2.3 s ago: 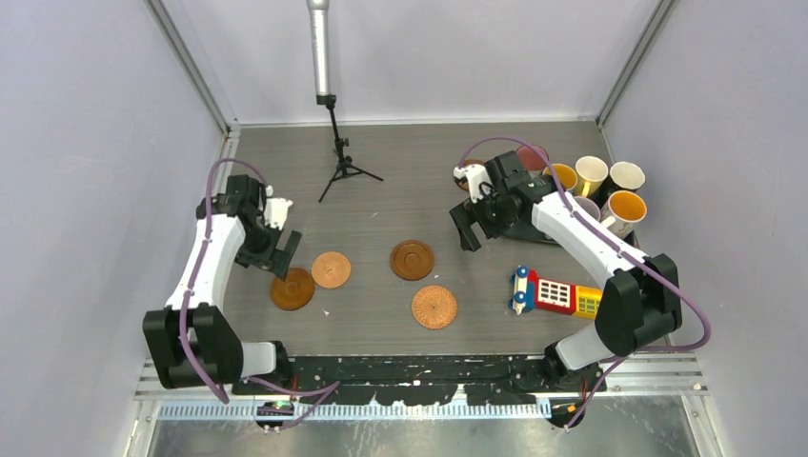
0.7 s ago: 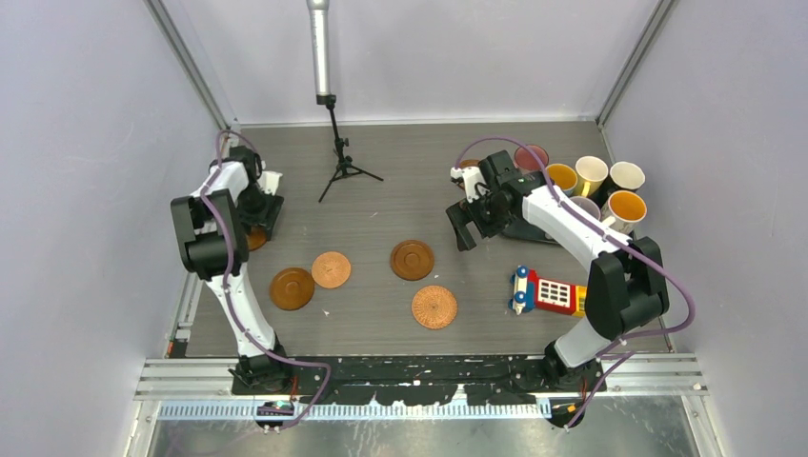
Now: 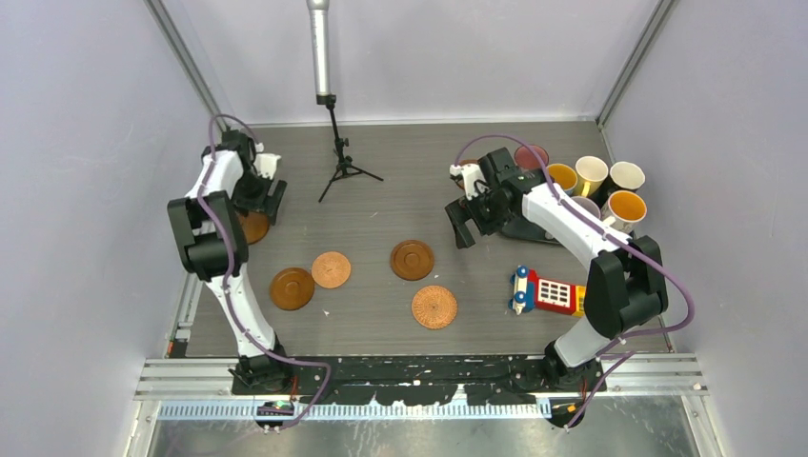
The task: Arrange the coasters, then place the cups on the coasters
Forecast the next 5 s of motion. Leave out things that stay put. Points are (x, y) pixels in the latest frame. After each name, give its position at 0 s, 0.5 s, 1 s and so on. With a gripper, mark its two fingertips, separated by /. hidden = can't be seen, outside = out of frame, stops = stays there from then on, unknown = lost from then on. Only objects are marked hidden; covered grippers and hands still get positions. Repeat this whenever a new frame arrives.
brown wooden coaster: (292, 288) (292, 288) (292, 290) (292, 287) (294, 263) (297, 239) (300, 232) (303, 228) (303, 228) hidden hidden
robot's left gripper: (248, 215)/(274, 222) (259, 249)/(283, 267) (274, 267)/(291, 292) (279, 262)/(292, 282) (281, 245)/(292, 257) (286, 223)/(296, 231) (287, 218)/(298, 225) (293, 213)/(311, 224) (306, 227)/(325, 243) (328, 252)/(339, 269) (316, 272)/(324, 288)
robot's right gripper: (459, 245)/(485, 229) (451, 242)/(476, 226) (450, 242)/(474, 226) (451, 242)/(476, 225) (452, 241)/(478, 225) (453, 241)/(479, 224) (453, 241)/(479, 225) (451, 240)/(476, 225) (432, 245)/(456, 229) (423, 252)/(447, 235) (417, 259)/(440, 242)

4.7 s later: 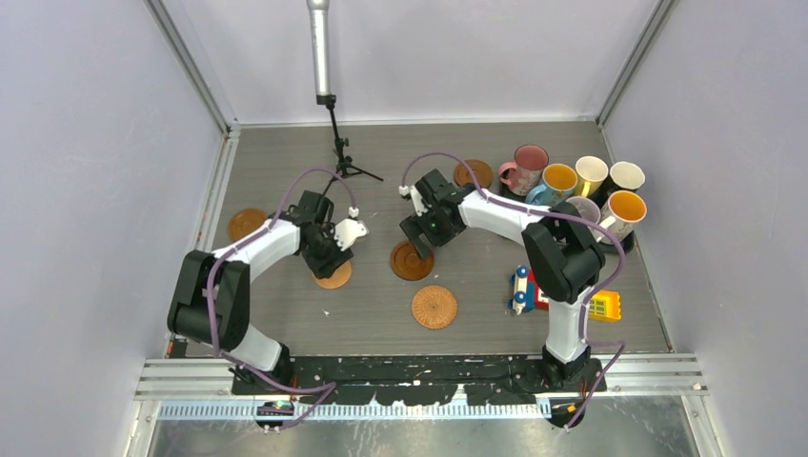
brown wooden coaster: (412, 259) (403, 252) (394, 245) (369, 230) stops
brown wooden coaster: (473, 175) (473, 175) (473, 175) (473, 175) (473, 175) (473, 175) (473, 175) (473, 175) (474, 177) (467, 192) (446, 221)
robot's left gripper: (323, 262)/(330, 275) (306, 265)/(322, 285) (277, 253)/(303, 262) (269, 258)/(298, 265) (268, 257)/(298, 264) (270, 253)/(301, 260) (271, 249)/(302, 256) (271, 248)/(302, 255) (270, 249)/(301, 256) (269, 247)/(301, 254) (262, 249)/(294, 254)
robot's right gripper: (420, 256)/(444, 239) (416, 256)/(434, 243) (397, 239)/(408, 231) (374, 225)/(385, 218) (369, 221)/(382, 213) (379, 209)/(397, 198) (455, 174)/(478, 168) (453, 186)/(474, 178) (449, 186)/(469, 177) (451, 202)/(465, 194) (423, 237)/(435, 227)

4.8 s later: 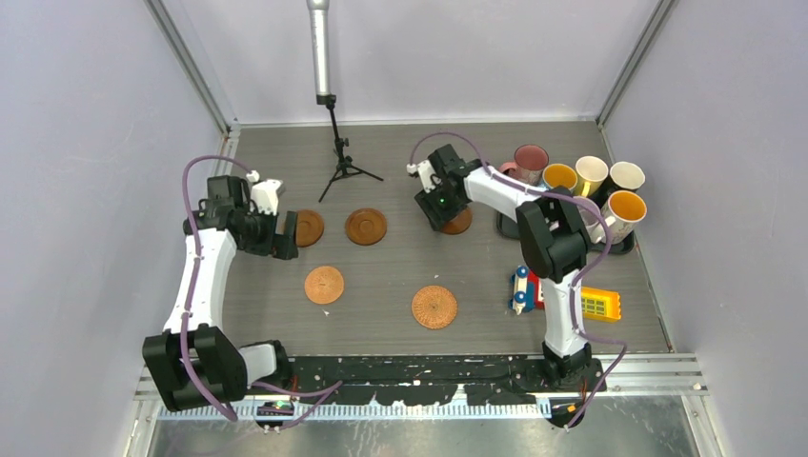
brown wooden coaster: (452, 217) (436, 227) stops
light orange woven coaster: (324, 284) (324, 284) (324, 284) (324, 284) (324, 284) (323, 285) (318, 288) (290, 302) (293, 309) stops
light orange woven coaster: (434, 307) (434, 307) (434, 307) (434, 307) (434, 307) (434, 307) (434, 307) (434, 307) (434, 307) (418, 304) (390, 295)
robot's left gripper: (265, 248)/(297, 253) (261, 252)/(293, 257) (262, 256)/(294, 264) (264, 257)/(294, 265) (290, 258)/(316, 272) (314, 264)/(329, 279) (308, 274)/(317, 287) (278, 289)/(287, 302) (273, 275)/(293, 296) (265, 280)/(284, 297) (272, 297)/(285, 314)
robot's right gripper: (433, 229)/(445, 220) (416, 239)/(428, 229) (411, 240)/(423, 230) (411, 236)/(423, 226) (404, 235)/(423, 219) (436, 259)/(453, 242) (447, 281)/(463, 264) (445, 299)/(458, 280) (440, 303)/(452, 282) (423, 304)/(434, 285) (391, 295)/(403, 278)

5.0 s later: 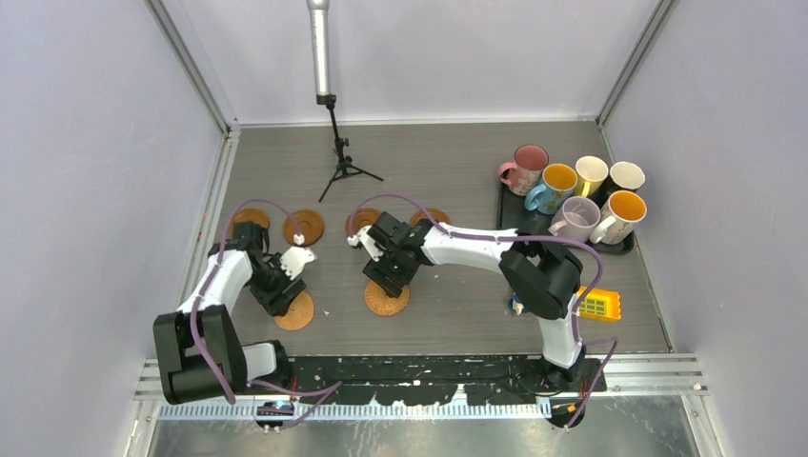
light orange woven coaster: (293, 309) (297, 302) (301, 296) stops
blue mug with orange interior: (554, 186) (554, 186) (554, 186) (554, 186) (554, 186) (554, 186) (554, 186) (554, 186) (554, 186) (548, 194) (544, 201)
robot's left gripper: (273, 296)/(285, 313) (276, 293)/(289, 306) (280, 283)/(295, 295) (279, 278)/(296, 291) (280, 264)/(300, 279) (280, 248)/(303, 263) (285, 240)/(308, 255) stops
robot's right gripper: (390, 295)/(401, 278) (382, 292)/(394, 275) (377, 292)/(389, 274) (376, 291)/(389, 274) (371, 281)/(386, 261) (446, 220)/(468, 207) (491, 212)/(513, 206) (504, 221)/(514, 218) (505, 232)/(513, 229) (503, 245)/(511, 242) (497, 227)/(514, 221)

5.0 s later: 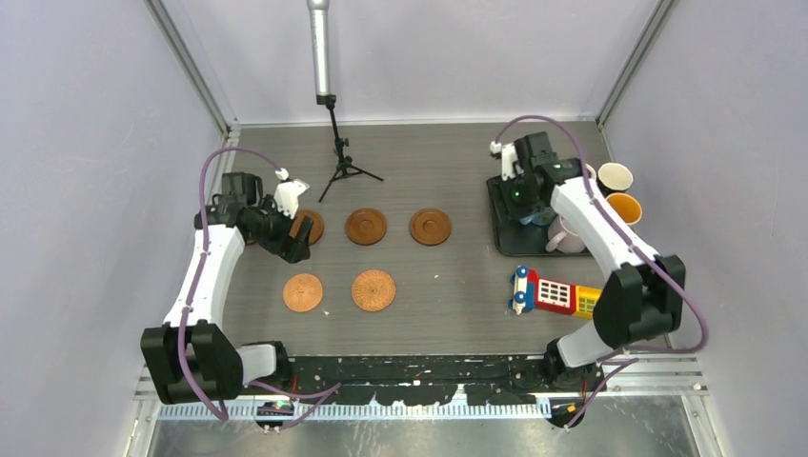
pink mug: hidden (513, 189) (513, 189) (513, 189) (512, 192) (513, 204) (515, 212) (516, 214) (516, 215) hidden (523, 212)
robot's left gripper: (287, 239)/(310, 254) (296, 225)/(321, 240) (289, 217)/(317, 232) (285, 217)/(314, 230) (305, 217)/(331, 232) (352, 214)/(375, 230) (391, 210)/(412, 224) (398, 205)/(420, 220) (454, 206)/(482, 224) (506, 225)/(536, 244) (498, 225)/(514, 235)
robot's right gripper: (498, 222)/(517, 216) (503, 203)/(532, 205) (499, 195)/(524, 201) (495, 197)/(511, 200) (504, 209)/(511, 210) (507, 224)/(515, 225) (505, 238)/(520, 241) (497, 245)/(525, 248) (528, 209)/(567, 212) (572, 199)/(610, 212) (572, 200)/(609, 213)

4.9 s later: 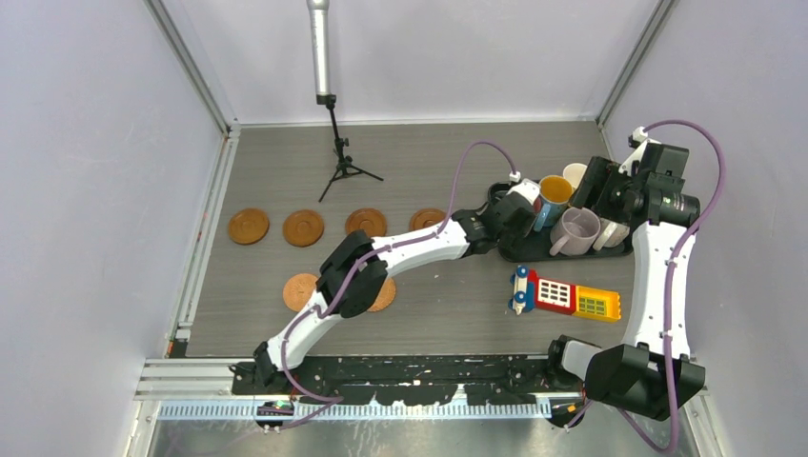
pink mug: (523, 212) (523, 212) (524, 211) (513, 202) (461, 181) (349, 192) (274, 201) (256, 202) (237, 203) (236, 206) (238, 210)
robot's left gripper: (498, 225)/(515, 235) (504, 223)/(521, 233) (507, 223)/(512, 227) (501, 216)/(507, 219) (440, 190)/(445, 194) (327, 215)/(332, 218) (250, 222)/(256, 224) (223, 219)/(229, 221) (221, 218)/(226, 220) (224, 225)/(229, 227) (225, 226)/(230, 229)
robot's right gripper: (572, 199)/(609, 213) (571, 201)/(608, 214) (571, 201)/(608, 214) (567, 201)/(602, 214) (553, 199)/(586, 211) (521, 206)/(551, 212) (502, 205)/(532, 207) (503, 205)/(533, 208) stops

